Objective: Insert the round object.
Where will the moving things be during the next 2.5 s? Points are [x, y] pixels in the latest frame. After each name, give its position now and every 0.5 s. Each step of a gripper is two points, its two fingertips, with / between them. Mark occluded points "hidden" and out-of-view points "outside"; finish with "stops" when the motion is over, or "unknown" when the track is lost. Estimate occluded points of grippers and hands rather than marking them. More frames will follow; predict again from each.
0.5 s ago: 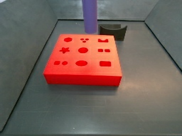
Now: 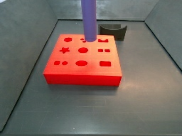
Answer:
purple cylinder peg: [89, 11] [91, 15] [86, 21] [81, 29] [82, 34] [82, 40]
gripper: outside outside outside [73, 9]/[88, 9] [75, 15]/[89, 16] [75, 22]/[89, 22]

